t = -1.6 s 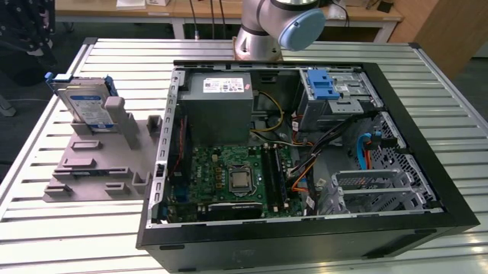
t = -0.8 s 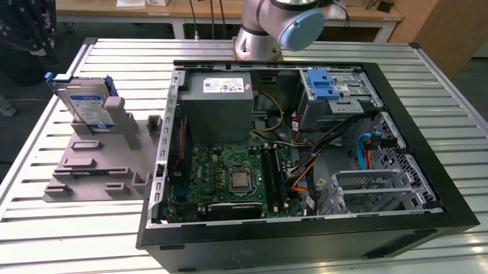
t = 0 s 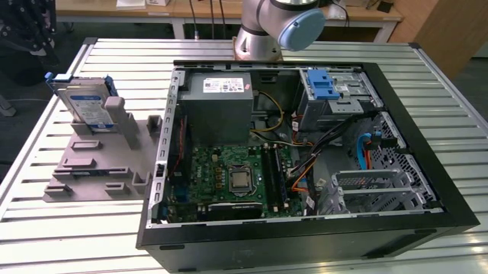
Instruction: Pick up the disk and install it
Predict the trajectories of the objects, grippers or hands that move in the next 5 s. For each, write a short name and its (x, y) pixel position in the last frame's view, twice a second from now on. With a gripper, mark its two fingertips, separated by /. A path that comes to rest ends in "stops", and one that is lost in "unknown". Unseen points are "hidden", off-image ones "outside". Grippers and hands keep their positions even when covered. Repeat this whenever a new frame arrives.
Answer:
gripper: (56, 65)/(56, 66) (56, 65)/(56, 66) (59, 62)/(53, 69) (62, 59)/(50, 73) (65, 61)/(51, 78) (66, 64)/(52, 81) (66, 65)/(53, 81) (67, 65)/(53, 81) (68, 64)/(53, 83) (69, 66)/(54, 85) (70, 67)/(55, 86)

